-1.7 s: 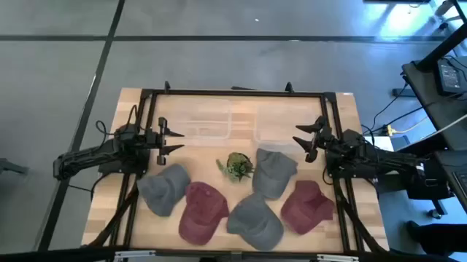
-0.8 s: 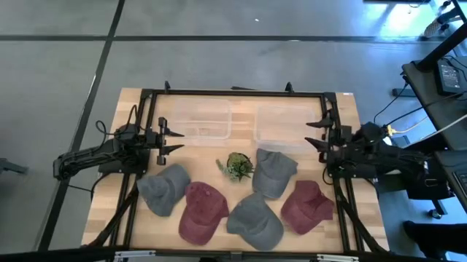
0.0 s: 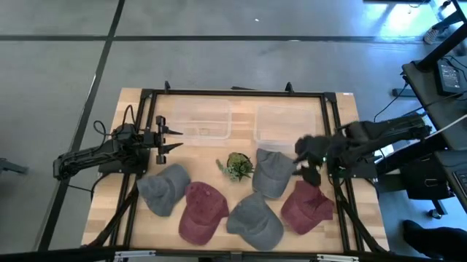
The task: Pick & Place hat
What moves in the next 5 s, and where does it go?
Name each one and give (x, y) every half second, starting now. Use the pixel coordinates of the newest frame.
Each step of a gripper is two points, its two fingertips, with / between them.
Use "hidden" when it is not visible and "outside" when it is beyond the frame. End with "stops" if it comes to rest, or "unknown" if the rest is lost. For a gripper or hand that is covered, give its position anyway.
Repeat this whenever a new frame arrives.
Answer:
maroon cap: (306, 207) (306, 207) (306, 207) (307, 207) (310, 204) (310, 201) (307, 193) (304, 165) (293, 133) (285, 117) (279, 120)
robot's right gripper: (293, 176)/(294, 166) (310, 183)/(316, 173) (312, 190)/(318, 180) (312, 193)/(318, 184) (313, 193)/(318, 185) (314, 188)/(314, 188) (312, 179)/(313, 179) (314, 166)/(314, 166) (307, 121)/(307, 120) (298, 106)/(298, 106) (283, 118)/(283, 117)

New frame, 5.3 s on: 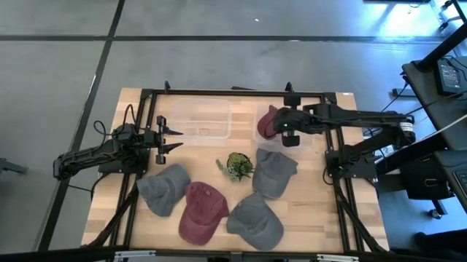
robot's left gripper: (184, 135)/(184, 143) (184, 135)/(184, 143) (184, 135)/(184, 143) (184, 135)/(184, 143) (183, 136)/(182, 143) (180, 147)/(180, 153) (172, 180)/(176, 182) (161, 191)/(168, 192) (167, 198)/(173, 200) (162, 203)/(167, 206) (158, 197)/(164, 200)
robot's right gripper: (281, 119)/(281, 118) (273, 121)/(273, 121) (269, 123)/(268, 117) (268, 120)/(269, 111) (276, 129)/(278, 121) (276, 126)/(279, 117) (276, 123)/(279, 114) (272, 128)/(275, 119) stops

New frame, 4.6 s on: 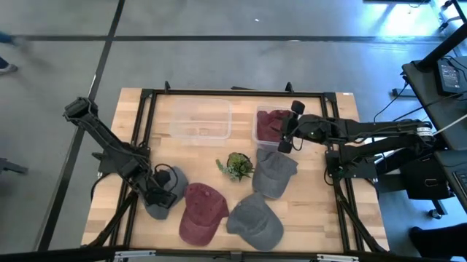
gray cap: (163, 192) (162, 193) (162, 193) (161, 194) (164, 185) (187, 170) (209, 160) (214, 144) (219, 127) (222, 124) (224, 122)
robot's left gripper: (162, 202)/(167, 206) (161, 195)/(168, 198) (163, 196)/(168, 200) (159, 201)/(160, 203) (157, 195)/(157, 195) (178, 176)/(178, 176) (199, 159)/(199, 160) (208, 134)/(208, 134) (205, 118)/(205, 118) (206, 117)/(206, 117) (208, 114)/(208, 114)
robot's right gripper: (270, 126)/(273, 118) (270, 126)/(272, 117) (270, 126)/(272, 117) (270, 126)/(272, 117) (268, 124)/(271, 115) (266, 121)/(270, 113) (262, 131)/(265, 124) (251, 143)/(252, 135) (242, 143)/(242, 134) (241, 134)/(242, 126) (241, 137)/(241, 128)

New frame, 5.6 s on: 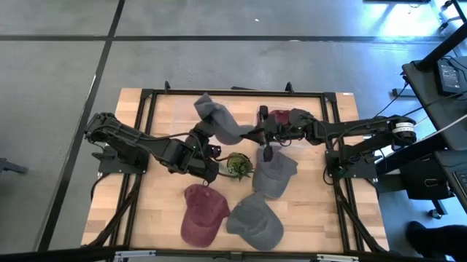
gray cap: (221, 120) (225, 114) (223, 124) (223, 127) (224, 129) (224, 131) (225, 134) (223, 131) (212, 118) (200, 117) (194, 118)
robot's left gripper: (211, 117)/(211, 117) (209, 119)/(207, 122) (210, 123)/(210, 133) (220, 120)/(218, 131) (226, 122)/(224, 132) (223, 119)/(221, 129) (222, 127)/(222, 127) (217, 123)/(217, 123) (203, 101)/(203, 101) (198, 105)/(198, 105) (195, 109)/(195, 109)
robot's right gripper: (241, 135)/(240, 134) (241, 130)/(241, 129) (243, 138)/(242, 138) (243, 141)/(243, 140) (242, 142)/(242, 141) (242, 142)/(242, 141) (242, 142)/(242, 141) (244, 144)/(243, 137) (252, 132)/(254, 120) (256, 136)/(258, 125) (257, 136)/(259, 126)

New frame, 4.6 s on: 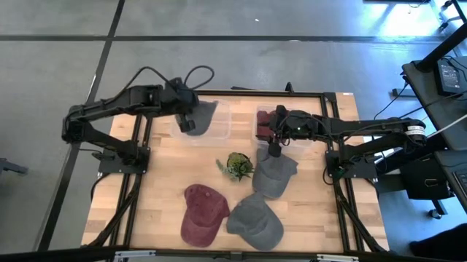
robot's left gripper: (195, 104)/(195, 104) (194, 108)/(194, 108) (189, 112)/(189, 112) (186, 109)/(187, 110) (183, 104)/(187, 108) (183, 102)/(189, 109) (189, 101)/(195, 108) (207, 115)/(211, 123) (209, 117)/(212, 126) (211, 134)/(212, 143) (215, 161)/(213, 170)
robot's right gripper: (256, 136)/(258, 125) (257, 137)/(259, 126) (257, 137)/(259, 126) (258, 137)/(260, 127) (258, 138)/(260, 127) (259, 138)/(261, 127) (259, 138)/(261, 128) (265, 143)/(267, 133) stops

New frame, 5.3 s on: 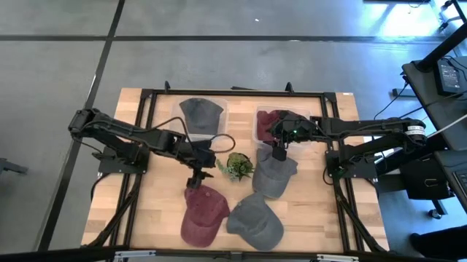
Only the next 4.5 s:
maroon cap: (204, 215) (204, 215) (204, 215) (212, 193) (224, 156) (229, 134) (230, 136) (235, 126) (255, 118) (277, 116)
robot's left gripper: (215, 168)/(213, 177) (207, 185)/(204, 194) (204, 187)/(202, 195) (210, 186)/(210, 186) (220, 142)/(220, 142) (222, 119)/(222, 119) (222, 117)/(222, 117) (221, 114)/(222, 117) (211, 106)/(212, 114) (209, 107)/(210, 114)
robot's right gripper: (263, 142)/(265, 132) (263, 142)/(265, 132) (263, 145)/(264, 135) (259, 150)/(258, 140) (256, 140)/(252, 127) (229, 123)/(228, 110) (223, 122)/(223, 116) (230, 114)/(230, 114) (251, 103)/(251, 102) (284, 104)/(284, 104)

